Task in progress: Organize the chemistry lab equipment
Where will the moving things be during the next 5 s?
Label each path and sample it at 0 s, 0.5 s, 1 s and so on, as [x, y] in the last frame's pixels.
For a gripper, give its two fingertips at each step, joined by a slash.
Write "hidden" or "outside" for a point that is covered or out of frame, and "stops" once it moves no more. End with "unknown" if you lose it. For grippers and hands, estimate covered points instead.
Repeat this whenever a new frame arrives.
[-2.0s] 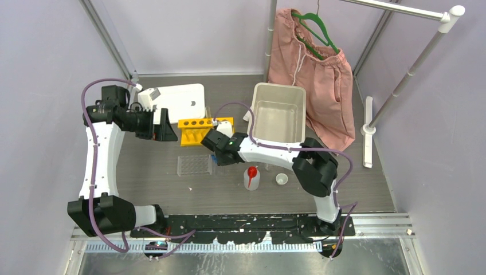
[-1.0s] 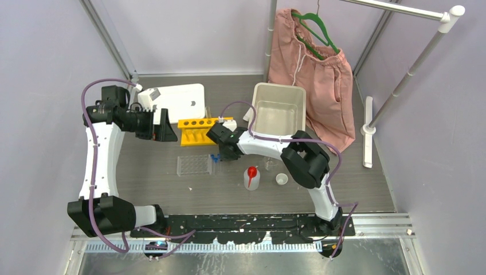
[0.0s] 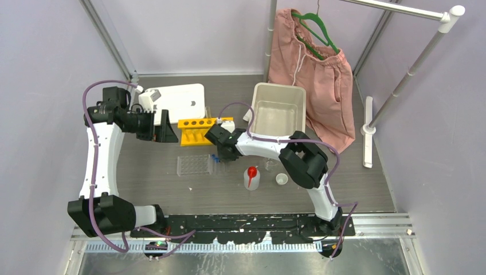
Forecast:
blue-capped test tube: [222, 159] hidden [175, 129] [171, 128] [170, 132] [171, 133] [171, 131] [173, 131] hidden hidden hidden
robot's left gripper: [160, 137]/[178, 139] [165, 137]/[180, 140] [172, 139]/[182, 141] [174, 140]/[176, 141] [173, 144]/[175, 145] [174, 144]/[175, 146] [174, 144]/[175, 145] [167, 141]/[180, 149] [147, 143]/[164, 139] stops
robot's right gripper: [224, 159]/[227, 159] [212, 141]/[215, 141] [172, 125]/[175, 125] [167, 123]/[171, 123] [167, 117]/[177, 117] [165, 123]/[174, 122] [167, 128]/[173, 127] [172, 125]/[175, 124] [187, 130]/[190, 129] [173, 151]/[176, 149] [176, 151]/[178, 149]

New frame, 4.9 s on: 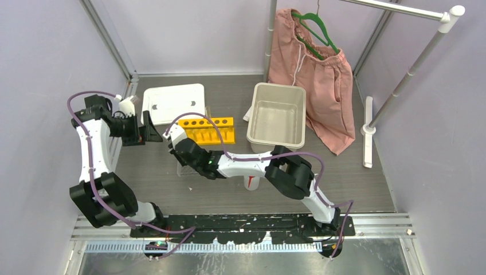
robot's right gripper: [176, 151]/[179, 149] [176, 152]/[178, 150] [175, 153]/[178, 151] [176, 153]/[178, 151] [179, 158]/[182, 156] [179, 162]/[185, 155] [187, 151]/[198, 145] [223, 159]/[229, 157] [221, 159]/[227, 158] [224, 158]/[226, 157] [212, 144]/[215, 144]

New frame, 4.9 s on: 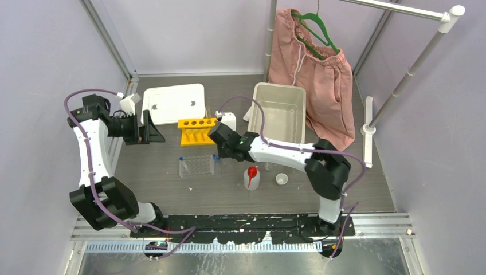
blue-capped test tube: hidden [171, 126] [165, 129] [162, 131] [164, 133] [167, 134] [167, 134] [187, 140] hidden hidden hidden
robot's left gripper: [150, 141]/[165, 139] [161, 140]/[169, 140] [164, 139]/[168, 139] [166, 138]/[167, 138] [168, 142]/[169, 142] [170, 143]/[171, 143] [170, 143]/[171, 143] [163, 141]/[176, 144] [155, 140]/[170, 137] stops
robot's right gripper: [221, 150]/[224, 150] [169, 122]/[172, 122] [159, 128]/[161, 128] [156, 121]/[164, 122] [161, 122]/[169, 121] [161, 127]/[169, 127] [164, 130]/[167, 130] [184, 132]/[187, 131] [177, 161]/[180, 158] [177, 166]/[179, 163] [177, 166]/[179, 163]

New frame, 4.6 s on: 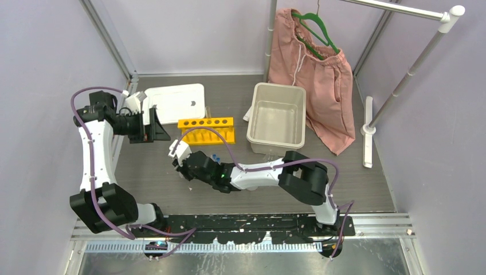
robot's right gripper: [176, 166]/[178, 163] [177, 166]/[179, 163] [179, 166]/[181, 163] [180, 167]/[183, 164] [180, 160]/[190, 152] [209, 145]/[214, 144] [220, 161]/[222, 161] [220, 160]/[223, 160] [217, 158]/[220, 157] [217, 161]/[221, 161] [219, 161]/[222, 161]

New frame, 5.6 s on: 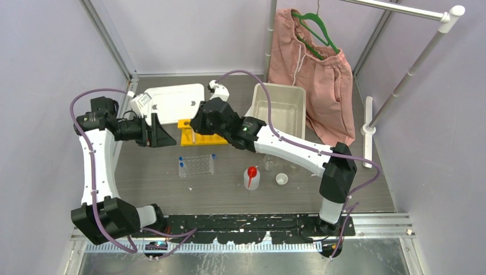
blue-capped test tube: [193, 133] [166, 133] [167, 133] [168, 133] [172, 135] [193, 141] hidden hidden hidden hidden hidden
robot's right gripper: [192, 124]/[195, 124] [167, 126]/[169, 126] [164, 121]/[173, 122] [164, 125]/[171, 125] [168, 129]/[168, 129] [193, 128]/[195, 127] [191, 149]/[193, 148] [190, 151]/[192, 149] [192, 150]/[194, 149] [192, 150]/[194, 149] [195, 154]/[197, 153]

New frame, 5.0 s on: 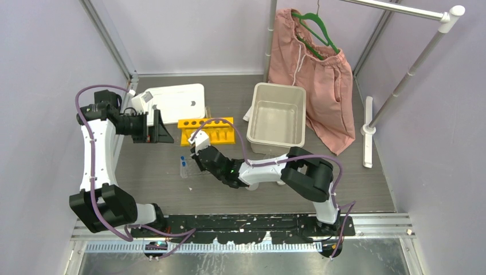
blue-capped test tube: hidden hidden hidden [213, 163] hidden hidden hidden hidden [190, 135] [171, 130] [169, 128]
robot's left gripper: [158, 141]/[174, 140] [157, 141]/[173, 140] [157, 141]/[173, 140] [157, 141]/[173, 140] [157, 141]/[173, 140] [157, 141]/[173, 140] [156, 141]/[172, 140] [157, 140]/[173, 140] [164, 139]/[176, 139] [167, 138]/[174, 139] [170, 138]/[172, 138]
robot's right gripper: [195, 154]/[197, 152] [195, 159]/[201, 154] [195, 147]/[205, 142] [214, 156]/[218, 154] [217, 162]/[222, 160] [215, 159]/[222, 158] [215, 159]/[220, 158] [219, 152]/[222, 152] [184, 129]/[187, 129] [166, 126]/[169, 127] [165, 125]/[168, 126]

